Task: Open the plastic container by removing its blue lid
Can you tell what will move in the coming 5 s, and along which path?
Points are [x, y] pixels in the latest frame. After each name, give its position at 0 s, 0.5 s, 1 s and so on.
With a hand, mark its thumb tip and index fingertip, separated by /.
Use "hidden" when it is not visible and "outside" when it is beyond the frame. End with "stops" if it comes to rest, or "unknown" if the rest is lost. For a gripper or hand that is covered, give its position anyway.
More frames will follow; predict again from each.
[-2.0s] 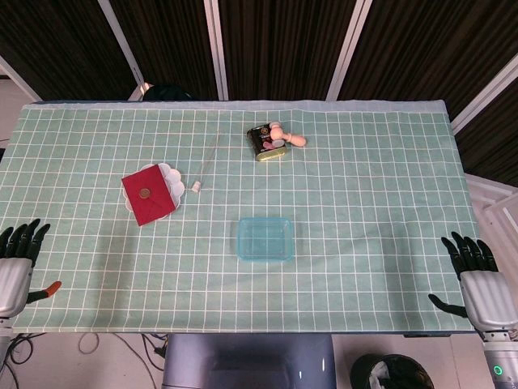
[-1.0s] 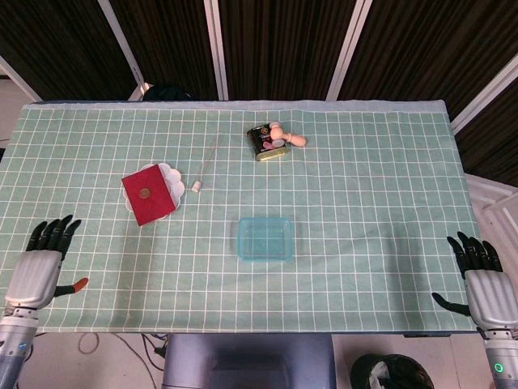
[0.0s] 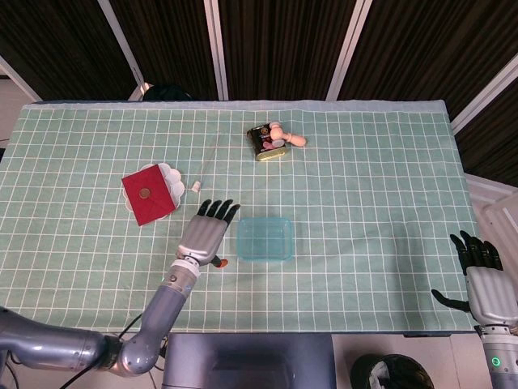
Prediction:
blue plastic lid: [265, 239] [267, 239] [273, 234] [274, 227] [276, 226] [277, 224] [266, 227] [265, 252] [269, 258] [272, 262] [273, 263]
clear plastic container: [265, 240] [267, 239] [273, 235] [274, 228] [276, 227] [277, 225] [266, 229] [265, 253] [269, 259] [272, 263] [273, 263]
left robot hand: [227, 262]/[239, 206] [248, 264]/[258, 209] [259, 265]/[269, 210] [263, 260]/[272, 206] [267, 256]/[275, 203] [269, 249]/[278, 200] [252, 251]/[272, 205] [246, 271]/[276, 230] [251, 275]/[283, 236] [253, 280]/[285, 240] [252, 281]/[285, 241]
right robot hand: [432, 291]/[451, 235] [432, 291]/[450, 236] [431, 293]/[449, 237] [431, 293]/[449, 237] [431, 293]/[450, 238] [430, 294]/[449, 239] [421, 294]/[436, 238] [376, 291]/[385, 235] [308, 303]/[308, 248] [285, 300]/[287, 246] [283, 295]/[289, 240]

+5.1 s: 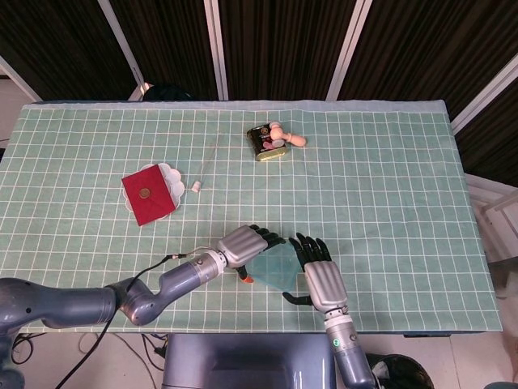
right robot hand: [283, 293]/[290, 239] [282, 293]/[290, 237] [282, 289]/[293, 233] [284, 289]/[295, 234] [285, 290]/[295, 235] [285, 289]/[296, 234] [284, 287]/[295, 232] [281, 286]/[293, 231] [279, 286]/[290, 230] [277, 286]/[288, 230] [276, 284]/[285, 250]

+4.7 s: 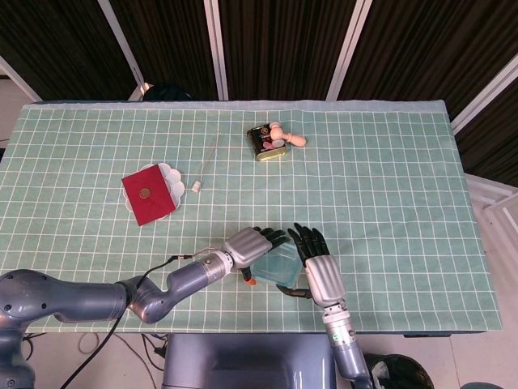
blue plastic lid: [274, 260] [275, 259] [275, 259] [275, 260] [280, 259] [284, 259] [288, 253] [287, 249] [299, 239] [334, 217] [356, 232]
left robot hand: [255, 283]/[289, 239] [257, 282]/[292, 237] [259, 281]/[292, 236] [257, 283]/[291, 239] [257, 281]/[291, 237] [254, 281]/[290, 237] [251, 271]/[287, 226] [245, 260]/[278, 212] [233, 249]/[263, 197] [215, 241]/[240, 185] [179, 248]/[198, 190]
right robot hand: [277, 285]/[288, 229] [275, 284]/[283, 263] [277, 282]/[286, 272] [279, 284]/[289, 279] [282, 281]/[296, 280] [287, 278]/[299, 278] [289, 275]/[300, 277] [287, 273]/[298, 276] [297, 255]/[308, 261] [331, 229]/[341, 236] [351, 252]/[359, 213]

